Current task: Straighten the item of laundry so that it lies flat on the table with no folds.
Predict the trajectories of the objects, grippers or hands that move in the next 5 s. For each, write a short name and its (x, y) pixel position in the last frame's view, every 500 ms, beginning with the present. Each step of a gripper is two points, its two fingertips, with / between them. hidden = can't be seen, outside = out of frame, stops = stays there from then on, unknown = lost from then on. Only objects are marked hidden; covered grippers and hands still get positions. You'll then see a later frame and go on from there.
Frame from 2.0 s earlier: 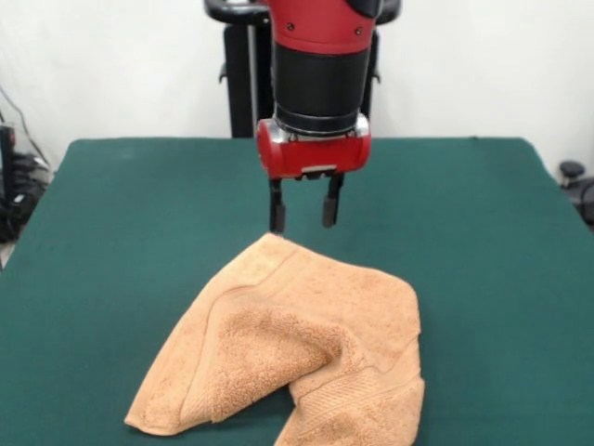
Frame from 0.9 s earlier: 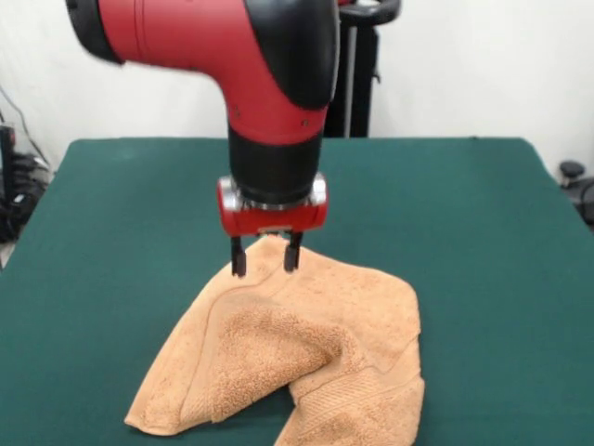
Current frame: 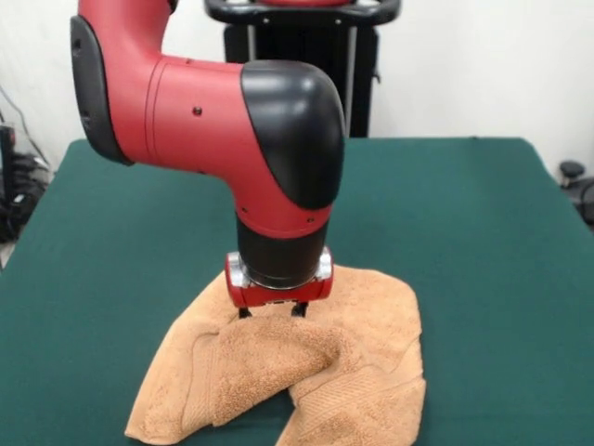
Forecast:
gripper: (294, 333)/(258, 336) (295, 334)/(258, 338) (295, 334)/(258, 337) (294, 334)/(258, 337) (294, 333)/(257, 336) (294, 332)/(258, 334) (296, 324)/(260, 326) (300, 303)/(265, 306) (297, 274)/(261, 276) (287, 274)/(252, 275) (284, 301)/(249, 302)

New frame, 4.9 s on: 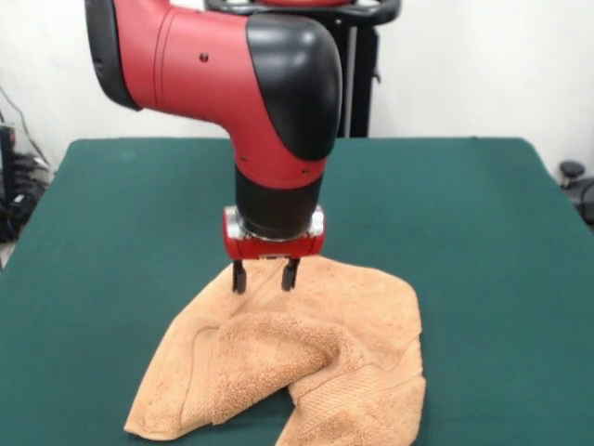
gripper: (285, 298)/(250, 299) (282, 312)/(247, 314) (282, 312)/(246, 314) (282, 311)/(247, 313) (272, 312)/(264, 313) (270, 313)/(270, 313) (270, 313)/(270, 313) (270, 313)/(270, 313) (265, 298)/(265, 298) (256, 274)/(256, 274) (256, 260)/(256, 260)

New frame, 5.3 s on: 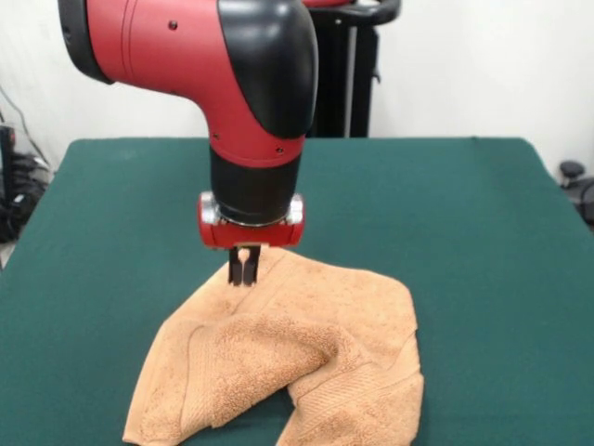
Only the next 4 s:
orange towel: (288, 353) (288, 353) (288, 353) (288, 353) (287, 354) (285, 367) (282, 374) stops
gripper: (245, 293)/(245, 293) (233, 322)/(233, 322) (236, 323)/(236, 323) (240, 325)/(240, 325) (246, 339)/(246, 339) (239, 370)/(239, 370) (238, 375)/(238, 375) (238, 374)/(238, 374) (240, 367)/(240, 367)

